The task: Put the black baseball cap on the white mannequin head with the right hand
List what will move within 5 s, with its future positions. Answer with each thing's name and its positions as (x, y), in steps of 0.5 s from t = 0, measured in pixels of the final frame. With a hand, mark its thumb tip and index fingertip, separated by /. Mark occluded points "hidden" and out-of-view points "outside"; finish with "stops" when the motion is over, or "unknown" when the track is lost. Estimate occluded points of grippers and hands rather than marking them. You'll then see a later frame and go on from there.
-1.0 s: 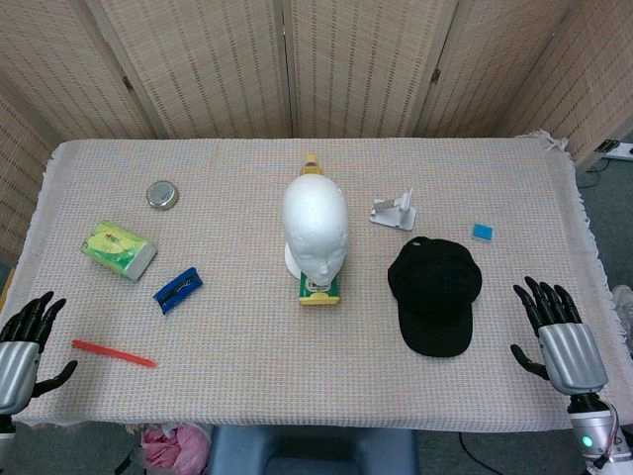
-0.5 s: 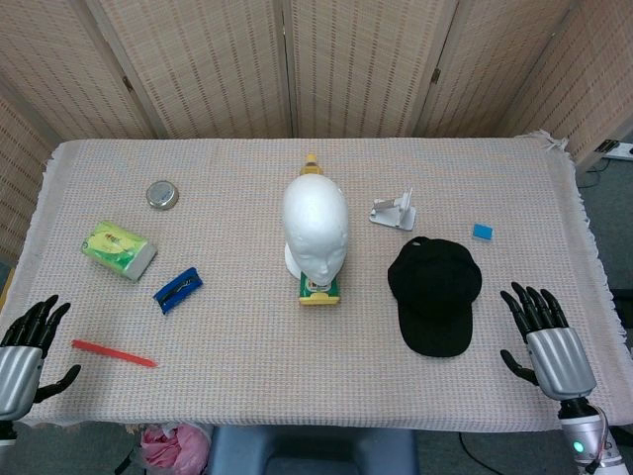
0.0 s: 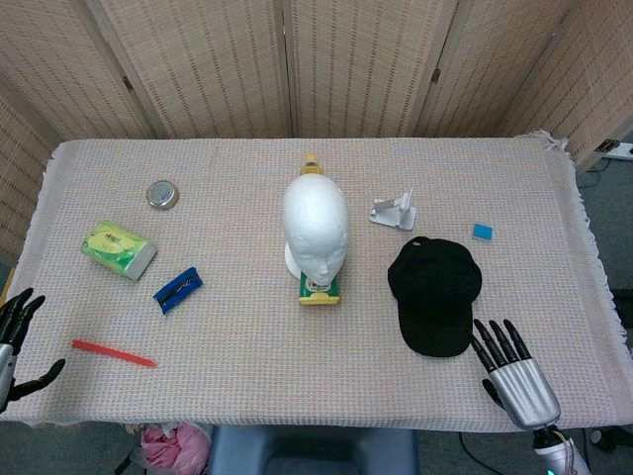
black baseball cap: (435, 293) (435, 293) (435, 293) (435, 293) (435, 293) (434, 290) (436, 272) (444, 251) (441, 227) (392, 206) (347, 203)
left robot hand: (63, 361)/(44, 298) (52, 368)/(29, 303) (44, 373)/(17, 306) (38, 377)/(8, 310) (34, 377)/(3, 309) (30, 378)/(0, 311) (19, 381)/(0, 313) (18, 383)/(0, 315) stops
right robot hand: (485, 381)/(470, 337) (472, 382)/(454, 354) (455, 370)/(439, 342) (442, 356)/(429, 334) (438, 348)/(426, 329) (439, 341)/(431, 325) (445, 325)/(444, 310) (456, 304)/(452, 294) (447, 292)/(440, 283) (402, 278)/(392, 271) (351, 272)/(339, 265)

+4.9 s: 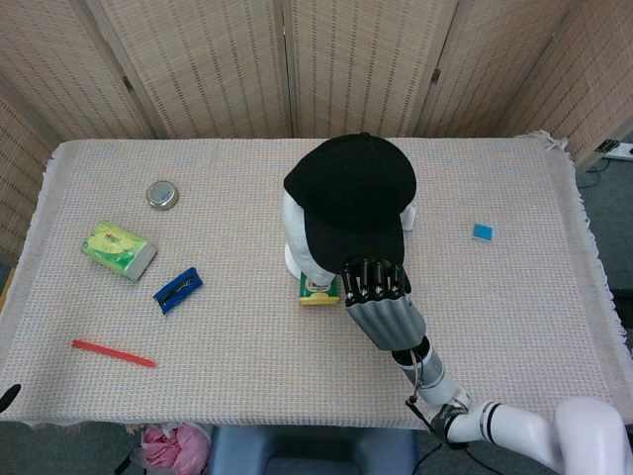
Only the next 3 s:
black baseball cap: (352, 202) (325, 206) (319, 223) (322, 236) stops
left robot hand: (19, 386)/(0, 318) (15, 387)/(0, 320) (14, 387)/(0, 319) (14, 386)/(0, 319) (19, 386)/(0, 319) (34, 385)/(9, 319) (46, 385)/(18, 321)
right robot hand: (358, 272)/(346, 264) (323, 272)/(311, 266) (320, 283)/(307, 277) (340, 294)/(328, 283) (392, 321)/(379, 282) (453, 345)/(450, 289) (494, 361)/(496, 299)

